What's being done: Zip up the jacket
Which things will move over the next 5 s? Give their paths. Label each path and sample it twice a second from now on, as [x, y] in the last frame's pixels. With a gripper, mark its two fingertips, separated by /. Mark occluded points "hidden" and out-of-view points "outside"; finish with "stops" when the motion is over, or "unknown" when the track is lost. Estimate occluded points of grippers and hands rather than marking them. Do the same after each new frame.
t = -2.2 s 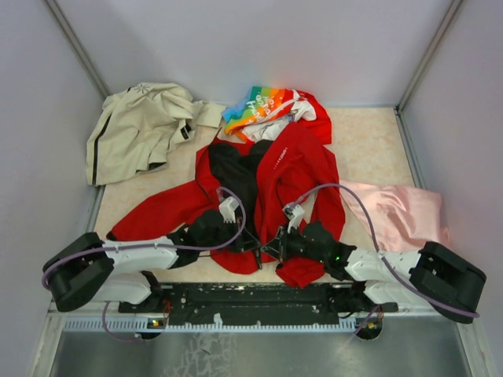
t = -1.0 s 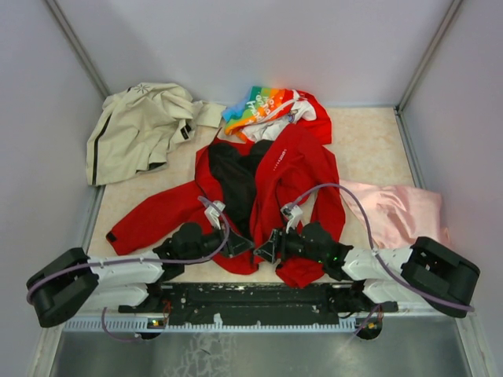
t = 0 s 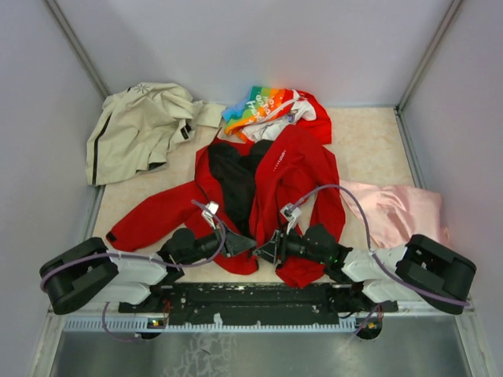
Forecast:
robot's left gripper: [257, 242]/[257, 242] [256, 241]/[256, 241] [244, 239]/[248, 242] [247, 245]/[253, 248] [253, 244]/[257, 246] [258, 246]/[258, 246] [256, 245]/[256, 245] [257, 245]/[257, 245] [258, 247]/[258, 247] [257, 245]/[257, 245] [254, 245]/[256, 246]

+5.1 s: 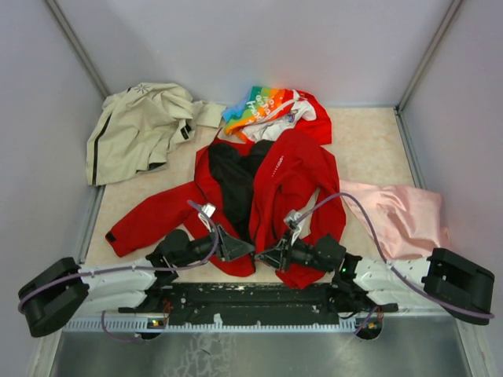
robot's left gripper: [251, 244]/[254, 246] [242, 245]/[247, 248] [247, 250]/[251, 251] [252, 253]/[252, 253] [254, 263]/[256, 264] [243, 266]/[251, 268] [241, 262]/[253, 266] [242, 261]/[253, 265] [246, 264]/[247, 264] [241, 257]/[241, 257] [237, 242]/[237, 242]
robot's right gripper: [255, 254]/[255, 254] [255, 244]/[255, 244] [251, 243]/[251, 243] [250, 241]/[250, 241] [254, 239]/[254, 239] [258, 238]/[258, 238] [261, 239]/[261, 239] [261, 239]/[261, 239] [261, 240]/[261, 240] [261, 241]/[261, 241] [259, 247]/[259, 247]

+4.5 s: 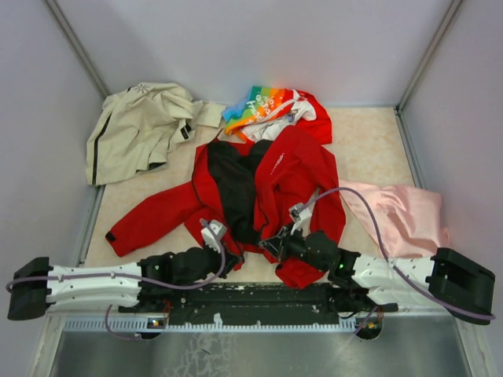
robot's left gripper: [241, 256]/[241, 256] [237, 242]/[237, 242] [243, 244]/[243, 244] [244, 244]/[244, 244] [244, 244]/[244, 244] [244, 245]/[244, 245] [245, 246]/[245, 246] [245, 245]/[245, 245] [245, 246]/[245, 246] [246, 250]/[246, 250] [245, 253]/[245, 253]
robot's right gripper: [261, 241]/[261, 241] [259, 248]/[259, 248] [255, 254]/[255, 254] [254, 251]/[254, 251] [254, 250]/[254, 250] [255, 248]/[255, 248] [255, 249]/[255, 249] [254, 249]/[254, 249] [255, 249]/[255, 249] [255, 250]/[255, 250] [253, 252]/[253, 252]

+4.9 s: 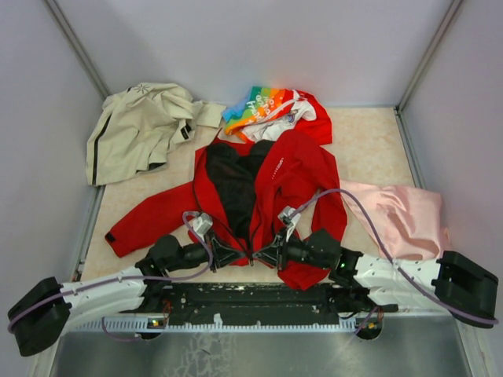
robot's left gripper: [245, 253]/[245, 253] [245, 253]/[245, 253] [244, 252]/[244, 252] [244, 252]/[244, 252] [245, 253]/[245, 253] [241, 248]/[243, 251] [237, 242]/[237, 242] [240, 249]/[240, 249] [244, 253]/[244, 253] stops
robot's right gripper: [253, 253]/[253, 253] [252, 252]/[252, 252] [249, 250]/[249, 250] [250, 247]/[250, 247] [249, 247]/[249, 247] [243, 241]/[243, 241] [240, 239]/[240, 239] [243, 244]/[243, 244] [246, 247]/[246, 247] [246, 240]/[246, 240] [244, 238]/[244, 238]

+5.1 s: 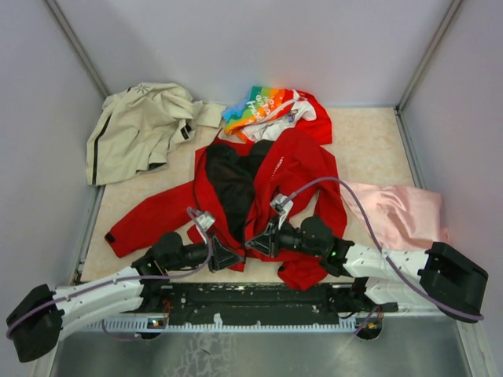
robot's left gripper: [244, 258]/[244, 258] [242, 255]/[244, 257] [234, 246]/[238, 247] [238, 246]/[238, 246] [243, 251]/[243, 251] [241, 250]/[241, 250] [242, 255]/[242, 255] [242, 256]/[242, 256] [243, 258]/[243, 258] stops
robot's right gripper: [246, 241]/[246, 241] [247, 242]/[247, 242] [246, 241]/[246, 241] [245, 243]/[245, 243] [247, 241]/[247, 241] [247, 239]/[248, 238] [255, 236]/[263, 226] [249, 268]/[253, 255] [247, 270]/[251, 259] [249, 265]/[254, 255] [247, 264]/[250, 258]

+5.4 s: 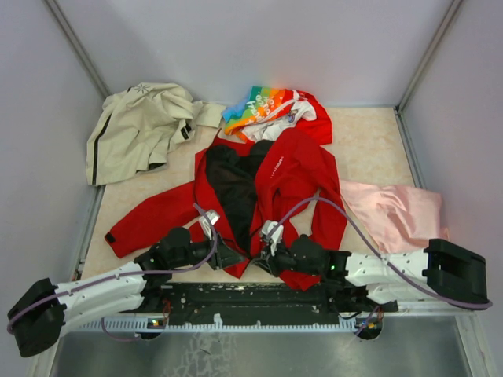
robot's left gripper: [245, 258]/[245, 258] [245, 258]/[245, 258] [246, 261]/[246, 261] [246, 261]/[246, 261] [246, 260]/[246, 260] [247, 260]/[247, 260] [247, 259]/[247, 259] [248, 260]/[248, 260] [247, 256]/[247, 256] [249, 256]/[249, 256] [234, 250]/[238, 252]
robot's right gripper: [251, 260]/[252, 259] [254, 257]/[254, 257] [247, 244]/[247, 244] [251, 267]/[253, 259] [250, 264]/[253, 256] [250, 259]/[251, 257] [255, 258]/[255, 258] [257, 255]/[257, 255] [256, 249]/[256, 249] [257, 244]/[257, 244] [244, 241]/[244, 241]

